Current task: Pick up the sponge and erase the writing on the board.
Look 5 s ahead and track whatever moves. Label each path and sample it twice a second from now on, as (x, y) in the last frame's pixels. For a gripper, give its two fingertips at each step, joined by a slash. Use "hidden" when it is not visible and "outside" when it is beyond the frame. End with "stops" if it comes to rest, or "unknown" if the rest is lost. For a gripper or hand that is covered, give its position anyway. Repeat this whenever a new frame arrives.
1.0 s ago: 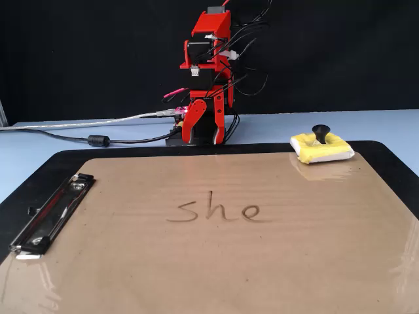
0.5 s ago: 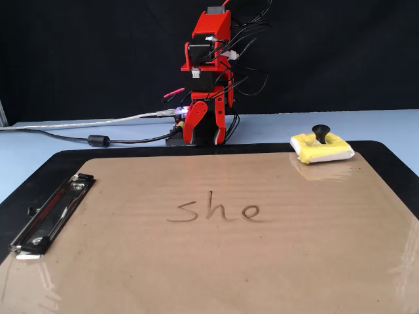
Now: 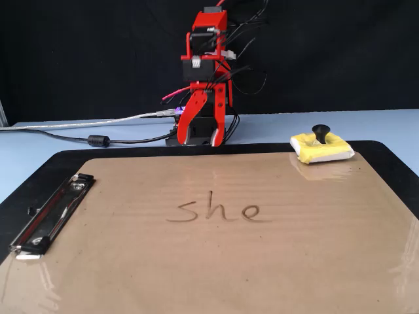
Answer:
yellow sponge with black knob: (322, 146) (322, 146) (322, 146) (322, 146) (322, 146) (313, 150) (262, 179) (221, 203) (184, 216) (186, 208) (207, 190)
red robot gripper: (183, 144)/(215, 146) (309, 135)/(343, 117) (322, 138)/(343, 121) (327, 136)/(342, 121) (326, 147)/(336, 136) (318, 151)/(324, 143) (258, 185)/(268, 180) (208, 210)/(221, 208) (165, 218)/(179, 217) (169, 209)/(183, 209) (195, 193)/(208, 193)

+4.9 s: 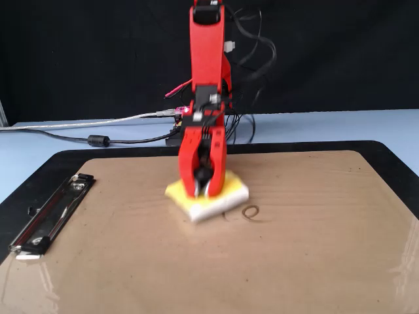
yellow sponge with black knob: (207, 193) (208, 176) (208, 181) (212, 210) (224, 204) (252, 203) (275, 231) (327, 150) (337, 150) stops
red robot gripper: (195, 196)/(208, 196) (197, 180)/(209, 179) (198, 185)/(210, 185) (200, 216)/(214, 216) (214, 210)/(228, 209) (247, 208)/(262, 205) (273, 237)/(289, 234) (340, 156)/(348, 145) (350, 152)/(361, 139) (318, 133)/(343, 115) (212, 114)/(243, 113)

